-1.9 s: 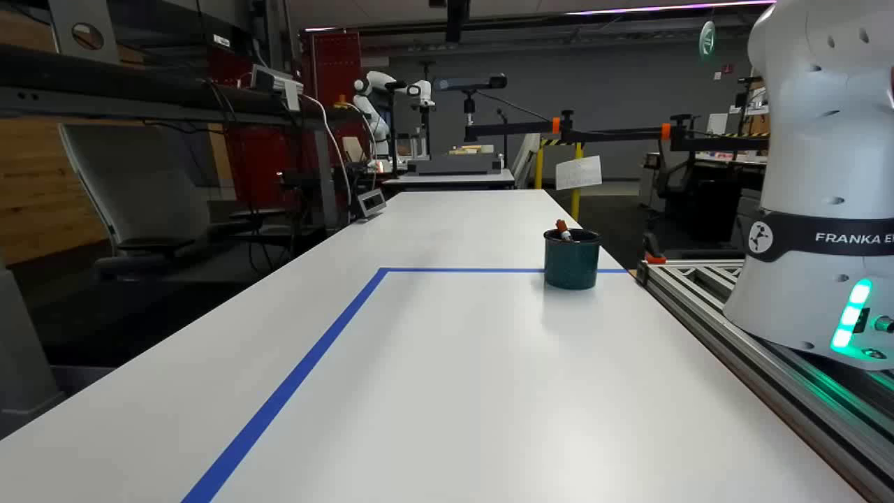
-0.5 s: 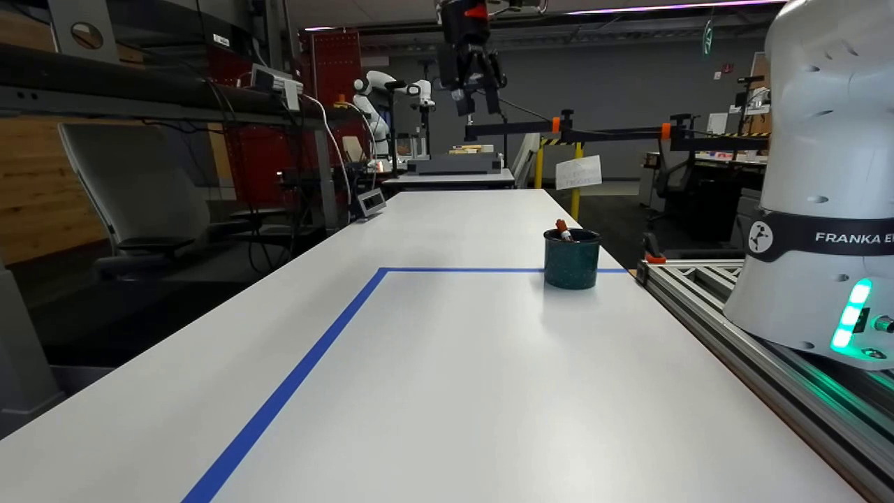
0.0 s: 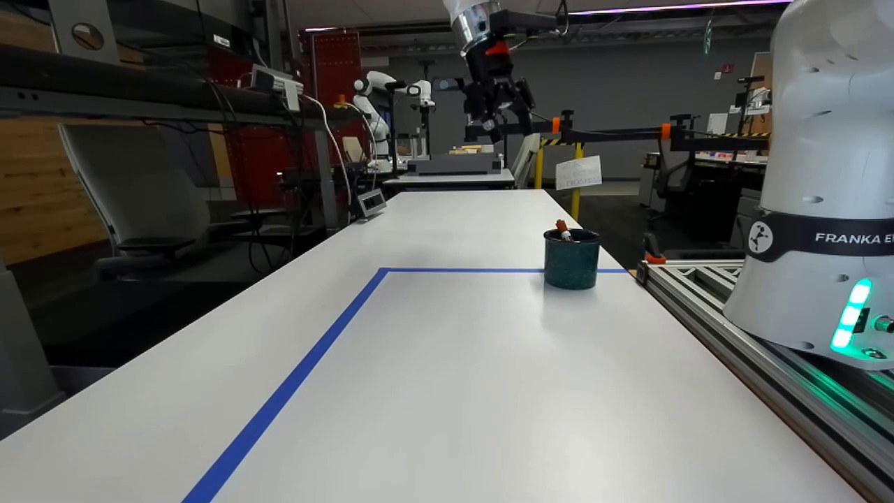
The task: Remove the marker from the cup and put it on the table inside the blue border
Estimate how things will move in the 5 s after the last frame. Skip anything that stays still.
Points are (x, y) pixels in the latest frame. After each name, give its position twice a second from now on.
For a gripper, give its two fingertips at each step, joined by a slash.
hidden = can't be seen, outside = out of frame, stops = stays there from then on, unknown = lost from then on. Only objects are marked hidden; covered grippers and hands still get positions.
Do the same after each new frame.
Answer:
white marker with orange cap: (571, 250) (571, 250) (571, 250) (571, 250) (571, 250) (571, 250) (571, 250) (571, 250) (572, 250) (576, 248) (585, 236)
gripper: (529, 135)/(501, 143) (535, 151)/(511, 157) (540, 158)/(517, 165) (558, 182)/(535, 192) (562, 194)/(539, 204) (564, 205)/(544, 215) (562, 215)/(551, 220) (567, 219)/(555, 225) (567, 223)/(557, 228) (565, 225)/(560, 228) (575, 211)/(571, 214)

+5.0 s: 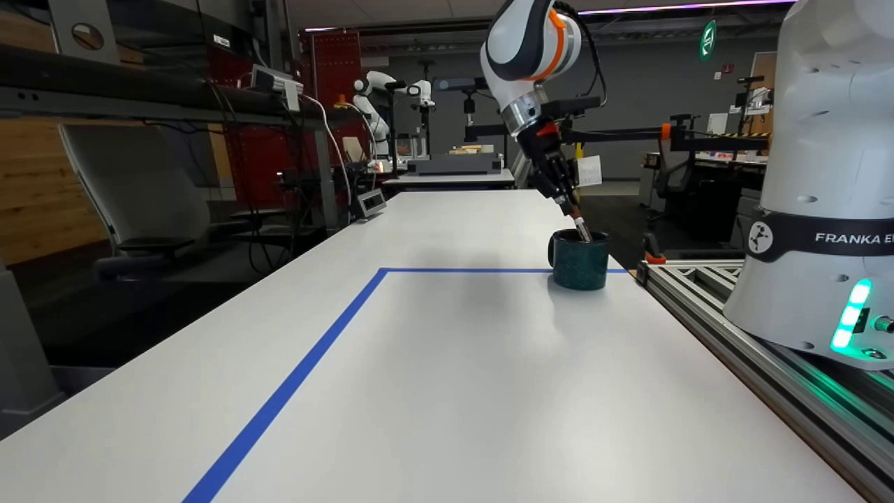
white marker with orange cap: (585, 236) (567, 222) (548, 208) (544, 239) (539, 269) (539, 276) (547, 279) (552, 283) stops
gripper: (575, 211)/(571, 214) (573, 179)/(568, 180) (543, 168)/(536, 168) (532, 216)/(527, 216) (525, 250)/(520, 252) (513, 259)/(510, 261) (522, 269)/(520, 271) (530, 254)/(527, 261) (526, 227)/(527, 233) (540, 215)/(559, 215) (514, 188)/(525, 191)

